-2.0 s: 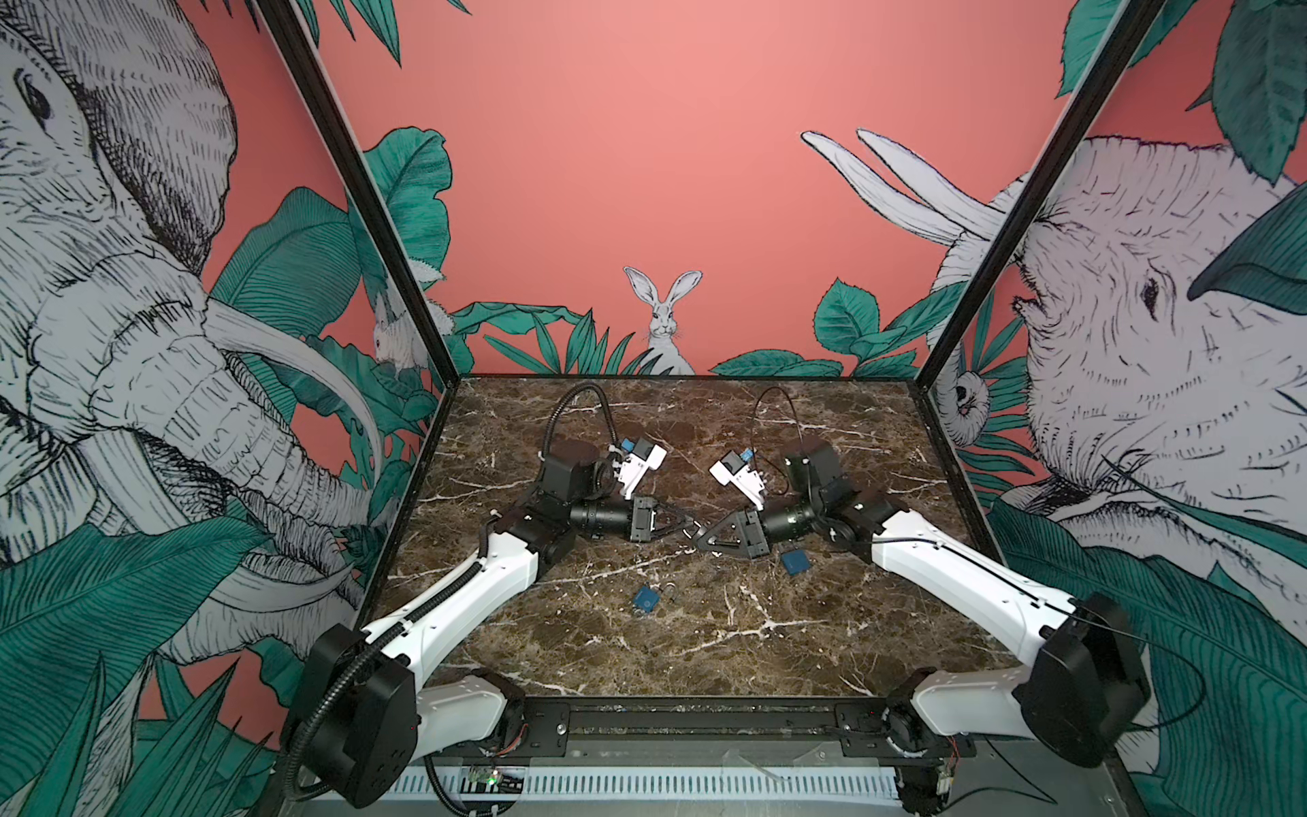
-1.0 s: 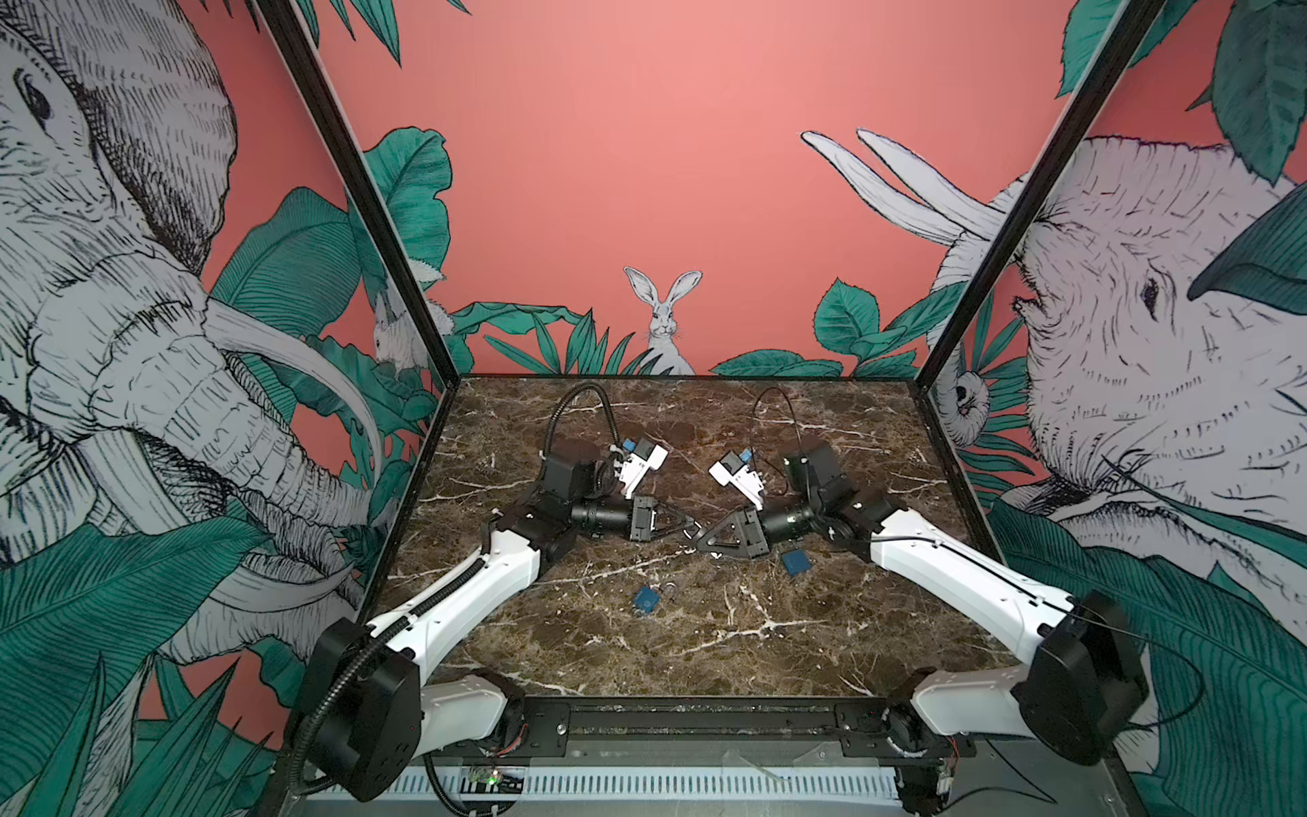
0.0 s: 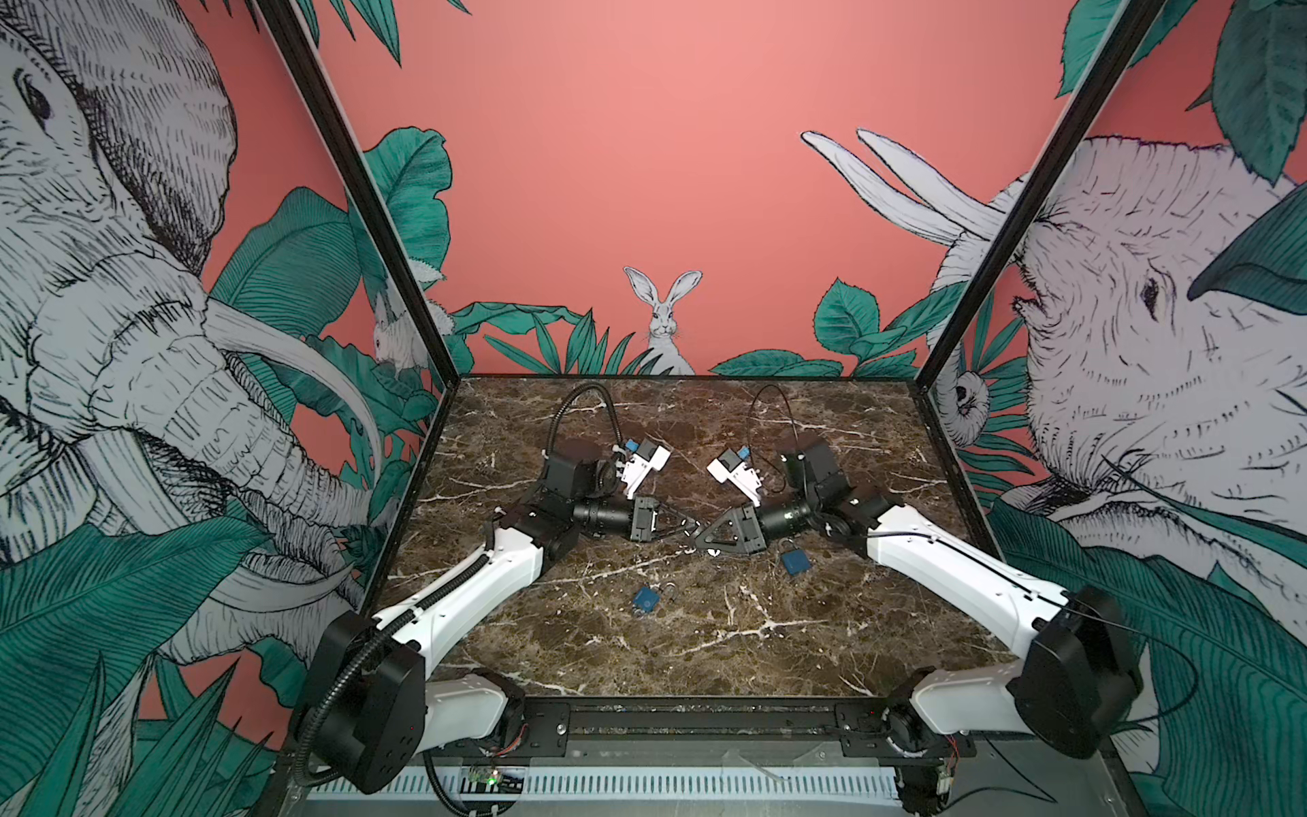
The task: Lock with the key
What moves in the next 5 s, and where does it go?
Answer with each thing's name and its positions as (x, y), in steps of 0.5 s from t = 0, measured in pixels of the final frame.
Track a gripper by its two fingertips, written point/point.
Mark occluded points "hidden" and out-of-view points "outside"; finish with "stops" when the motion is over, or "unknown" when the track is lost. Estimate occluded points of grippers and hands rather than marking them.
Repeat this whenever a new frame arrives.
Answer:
dark grey padlock: (698, 535) (694, 533) (694, 525) (691, 519) (687, 514) (678, 508) (664, 496) (676, 524) (711, 565) (743, 581) (743, 584)
small silver key: (713, 551) (713, 547) (707, 537) (704, 532) (702, 528) (700, 527) (699, 527) (728, 520) hidden hidden hidden
left gripper: (688, 519)/(688, 525) (690, 517)/(690, 523) (690, 511)/(690, 517) (684, 505)/(684, 511) (678, 500)/(678, 507) (669, 496)/(669, 502) (657, 484)/(657, 490) (671, 510)/(670, 516) (708, 550)/(703, 556) (744, 568)/(738, 572) (745, 571)/(739, 575)
right gripper: (698, 535)/(703, 543) (696, 531)/(698, 539) (698, 527)/(698, 533) (701, 526)/(701, 532) (702, 525)/(702, 531) (702, 526)/(702, 532) (705, 528)/(705, 534) (734, 525)/(734, 531) (771, 535)/(771, 541) (784, 558)/(784, 564) (781, 559)/(781, 565)

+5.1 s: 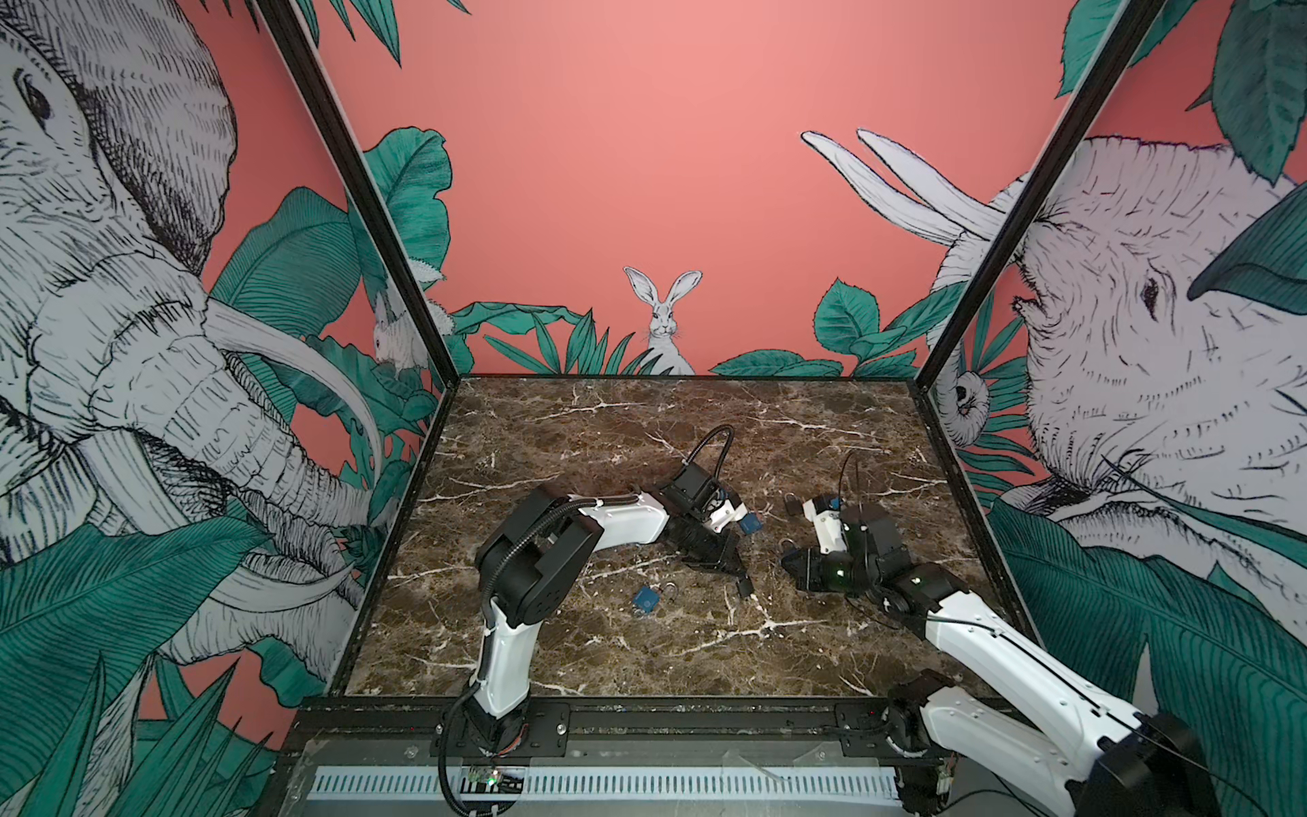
left gripper: (745, 572)/(739, 576) (747, 570)/(735, 574) (719, 533)/(713, 539) (685, 516)/(681, 523) (652, 500)/(650, 506) (605, 514)/(602, 520) (586, 525)/(584, 531) stops
right gripper: (780, 560)/(780, 566) (782, 564)/(782, 570) (768, 580)/(770, 590) (754, 576)/(758, 588) (740, 573)/(746, 587) (675, 601)/(686, 619) (640, 610)/(652, 625) (642, 613)/(660, 631) (649, 591)/(664, 603) (642, 569)/(658, 576) (655, 562)/(670, 574)

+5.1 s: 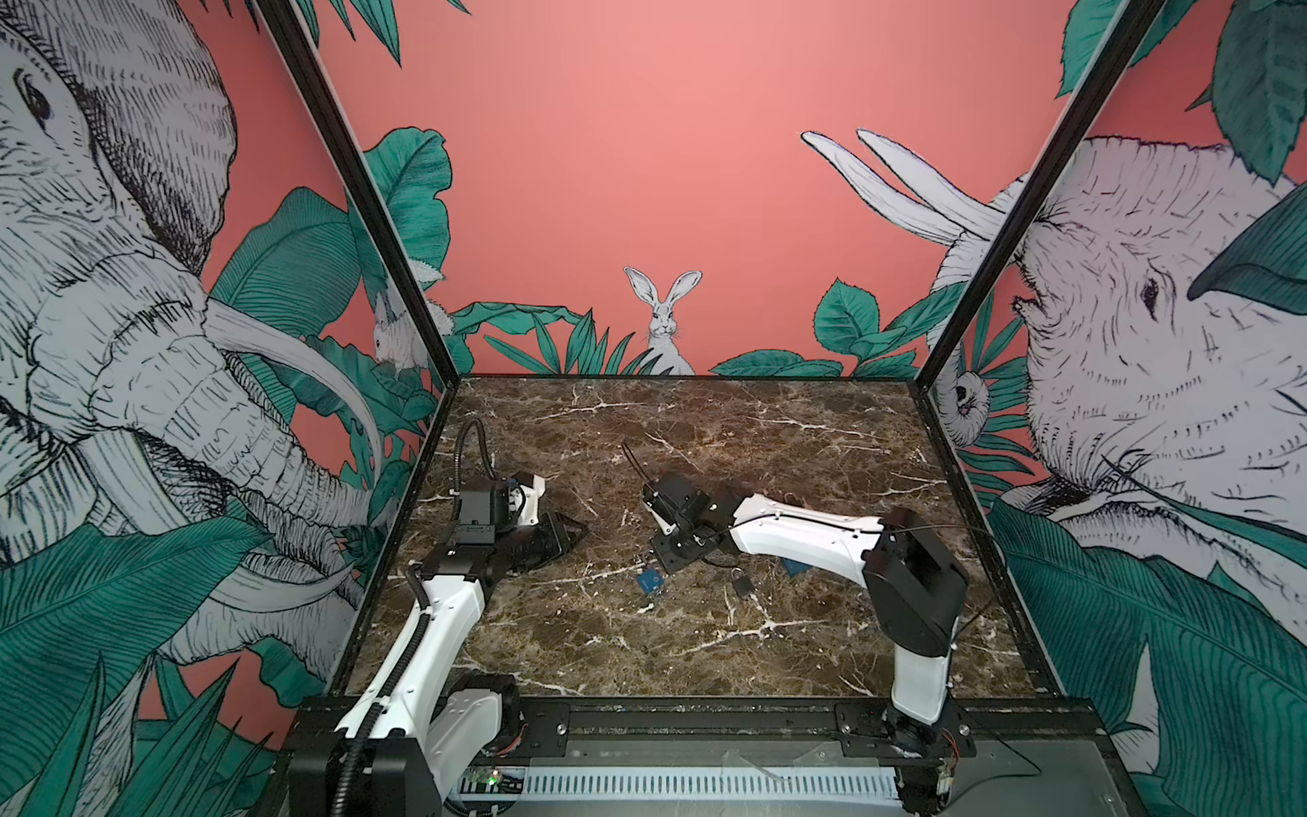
left gripper: (588, 527)/(586, 533) (586, 529)/(584, 535) (586, 529)/(584, 535) (586, 529)/(584, 535) (588, 529)/(586, 535) (591, 529)/(589, 535) (604, 530)/(602, 537) (626, 533)/(624, 542) (646, 535)/(644, 545) stops
right gripper: (658, 562)/(672, 574) (638, 585)/(653, 599) (635, 586)/(650, 600) (635, 588)/(648, 602) (637, 585)/(651, 600) (638, 582)/(654, 598) stops

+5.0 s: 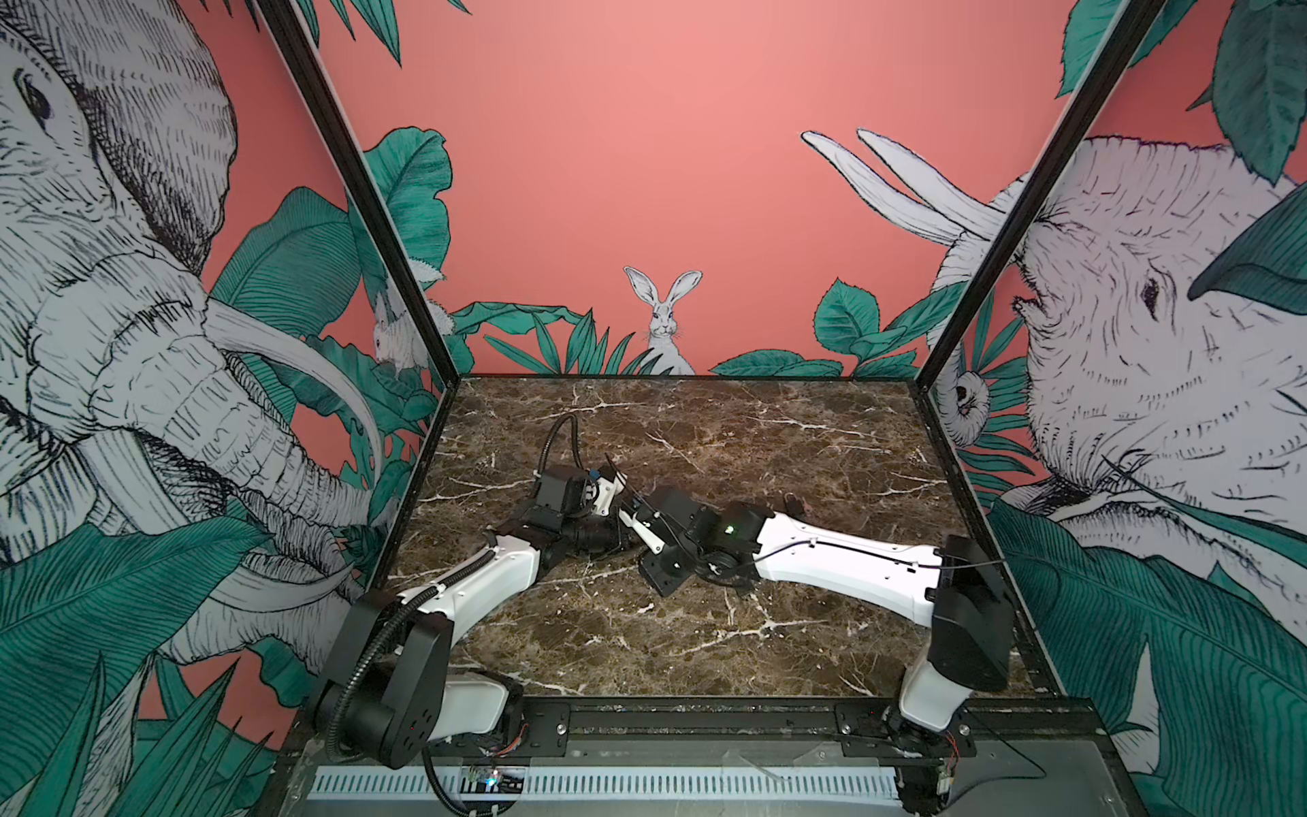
blue padlock: hidden (651, 543) (654, 524) (664, 521) (664, 522) (665, 525) (670, 533) (680, 540) stops
left gripper: (647, 533)/(645, 539) (649, 519)/(647, 525) (650, 499)/(648, 507) (660, 495)/(658, 503) (660, 498)/(658, 507) (660, 498)/(658, 506) (666, 495)/(664, 503) (677, 496)/(675, 503) (678, 509)/(676, 515) stops
right gripper: (647, 580)/(664, 596) (682, 560)/(690, 570) (674, 549)/(682, 560) (664, 536)/(674, 548) (658, 525)/(666, 538) (656, 526)/(665, 538) (665, 531)/(672, 543) (682, 539)/(687, 551) stops

